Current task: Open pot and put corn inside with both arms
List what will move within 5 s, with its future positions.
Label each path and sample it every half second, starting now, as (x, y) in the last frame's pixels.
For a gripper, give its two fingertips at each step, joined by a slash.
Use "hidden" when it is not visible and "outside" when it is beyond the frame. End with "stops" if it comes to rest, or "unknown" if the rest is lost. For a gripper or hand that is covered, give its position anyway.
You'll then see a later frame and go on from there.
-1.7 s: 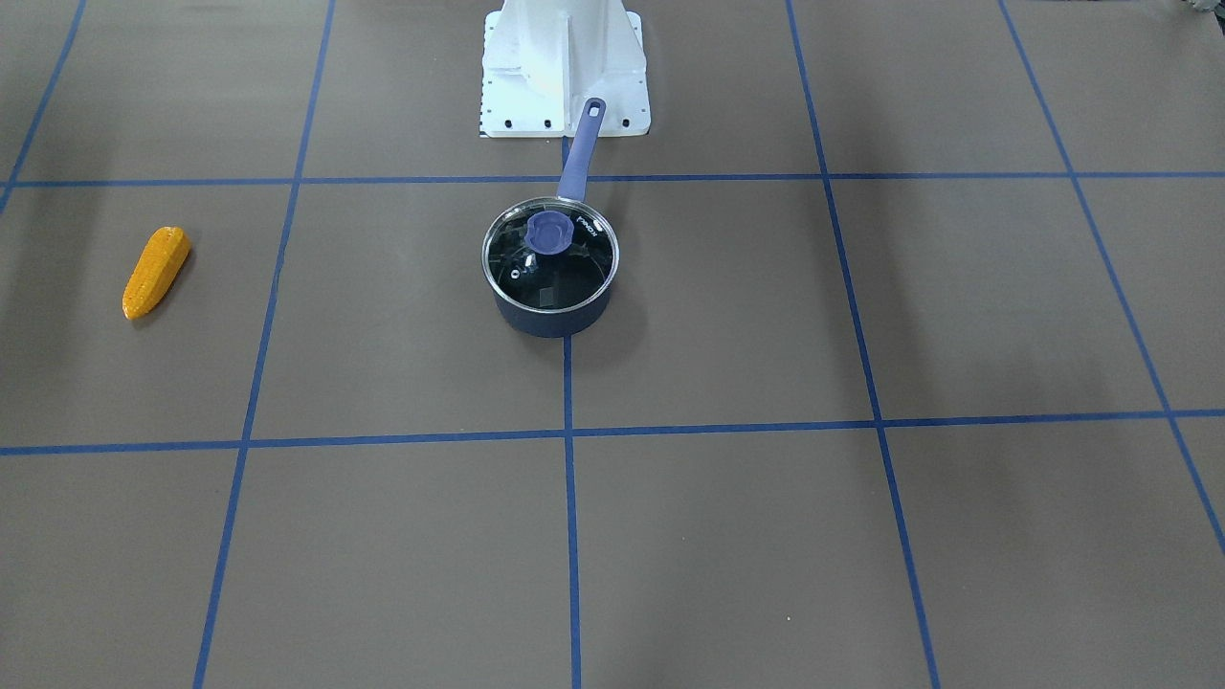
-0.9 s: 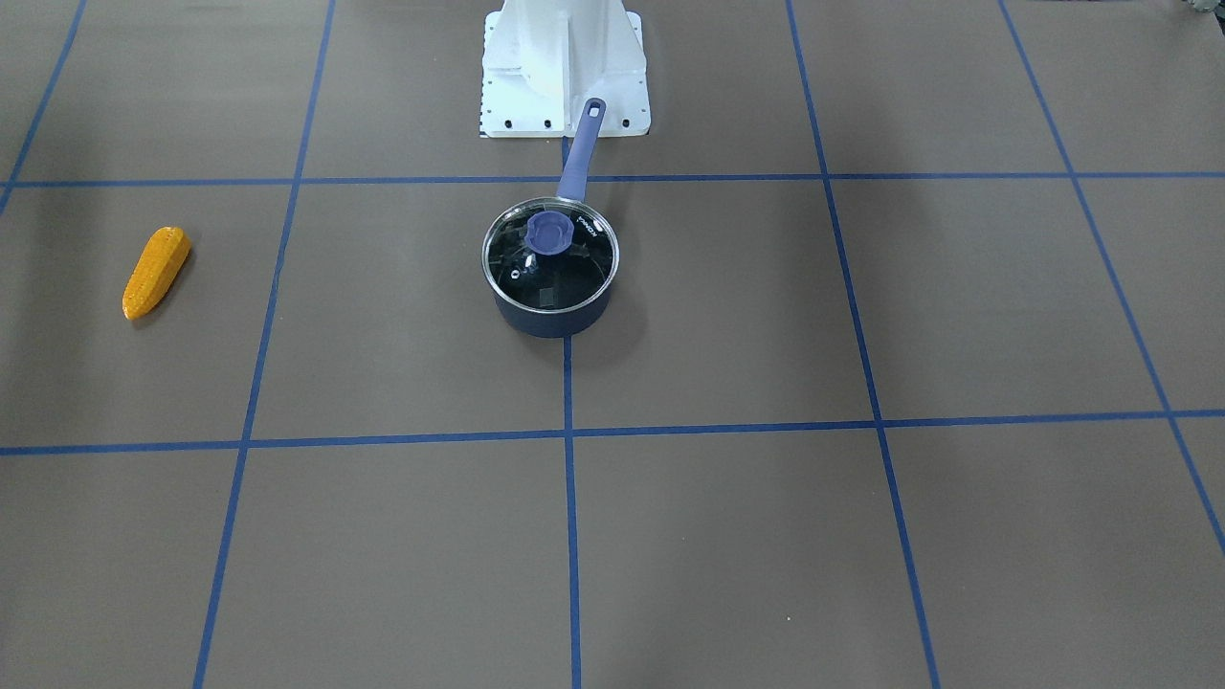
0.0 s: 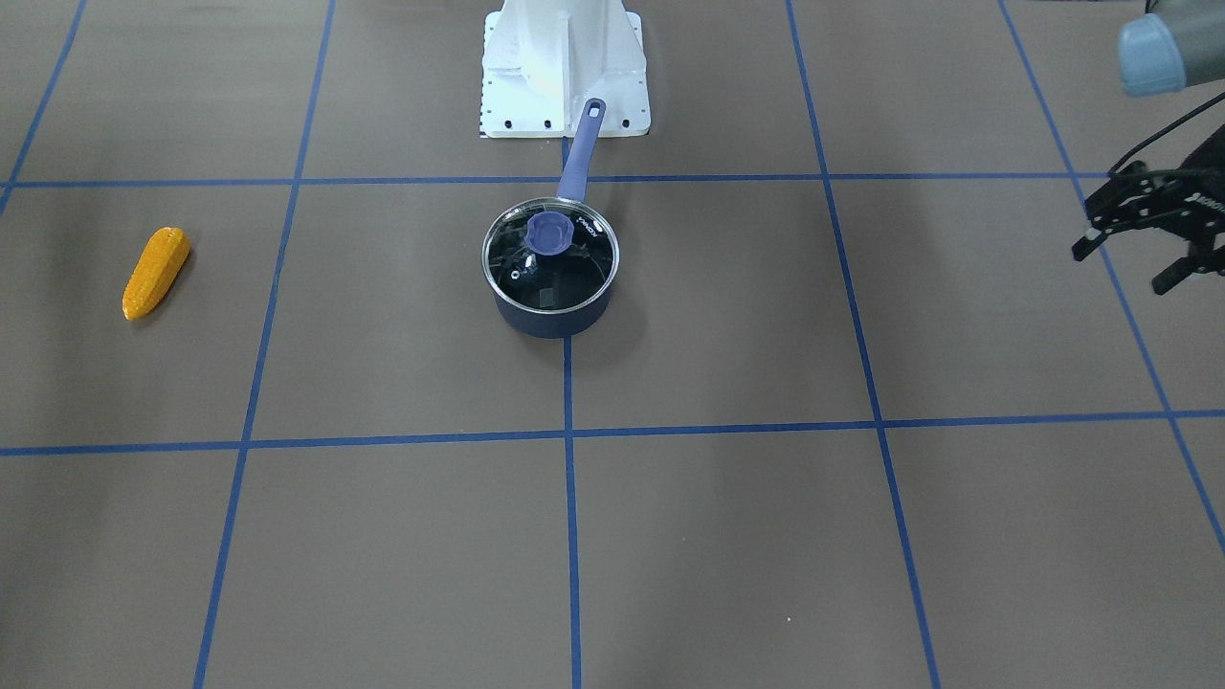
glass lid with blue knob: (551, 253) (551, 253) (551, 253) (551, 253) (551, 253) (550, 253) (549, 255) (565, 248) (617, 222) (685, 202) (817, 208)
robot's left gripper: (1149, 290)/(1074, 259) (960, 318)/(888, 305) (768, 277)/(693, 276) (644, 221)/(569, 217) (598, 232)/(525, 222) (581, 249)/(511, 238) (573, 251)/(512, 242) (566, 249)/(521, 242) (579, 207)/(533, 200) (719, 196)/(672, 184) (911, 206)/(863, 191)

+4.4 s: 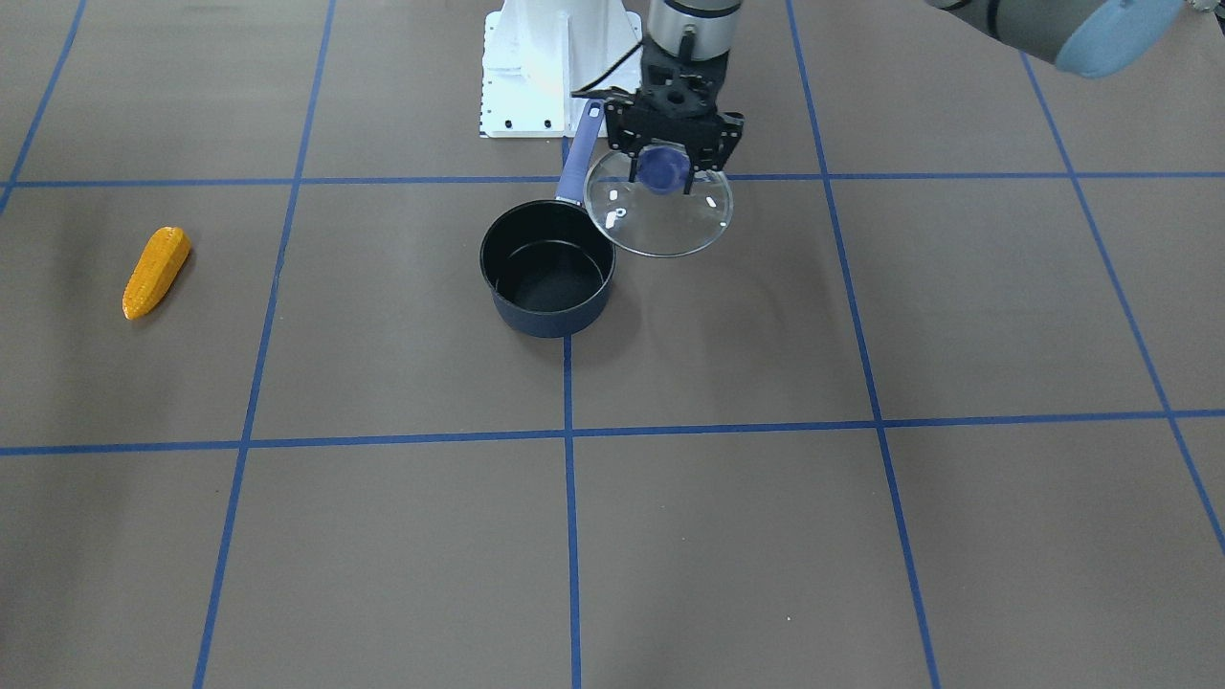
glass lid with blue knob: (658, 201) (791, 207) (923, 212) (975, 228) (974, 251) (972, 274) stops
robot's left gripper: (680, 192)/(633, 181) (880, 206)/(832, 192) (986, 203)/(942, 186) (1007, 242)/(967, 225) (1009, 265)/(970, 249) (1005, 272)/(965, 255) (1043, 272)/(981, 246) outside/(1154, 232) outside stops
robot's right gripper: outside outside outside outside outside outside outside outside (12, 318)/outside (124, 286)/(47, 292) (182, 265)/(111, 265)

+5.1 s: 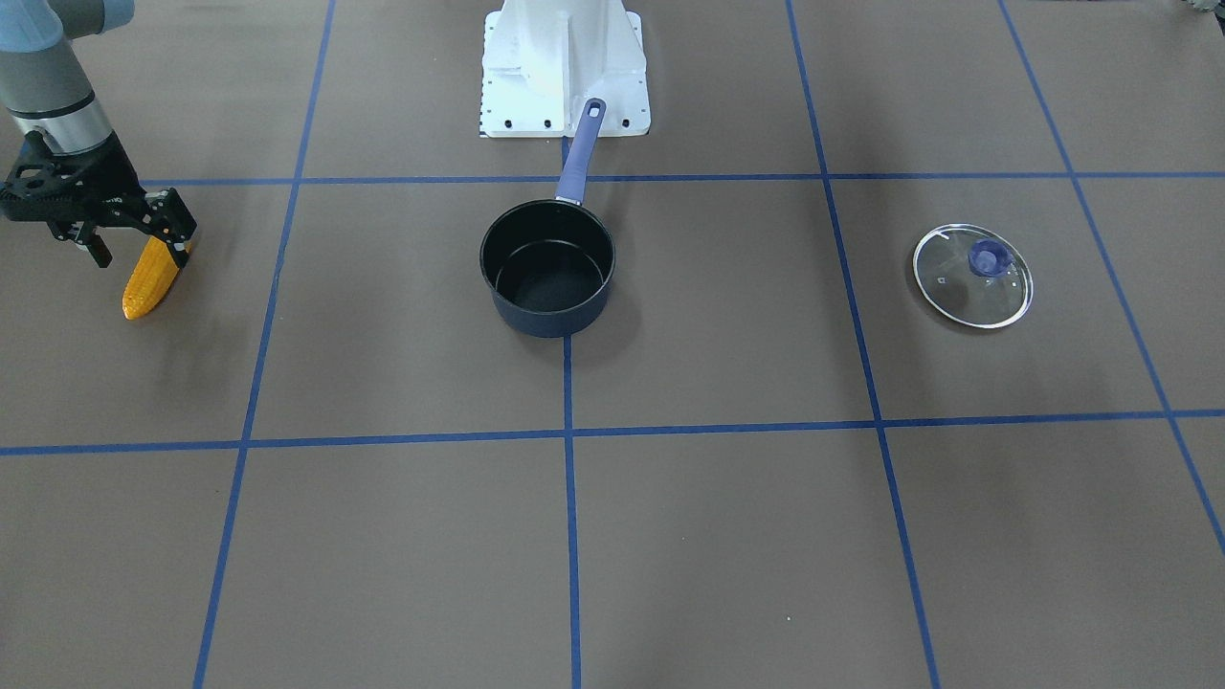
yellow corn cob: (155, 272) (151, 274) (242, 280) (340, 288) (432, 290) (511, 281) (559, 276) stops
robot's right gripper: (183, 266)/(113, 266) (171, 289)/(122, 291) (177, 289)/(148, 290) (294, 313)/(263, 315) (474, 305)/(442, 305) (558, 283)/(520, 282) (565, 290)/(496, 288) (410, 384)/(327, 386) (83, 446)/outside outside outside

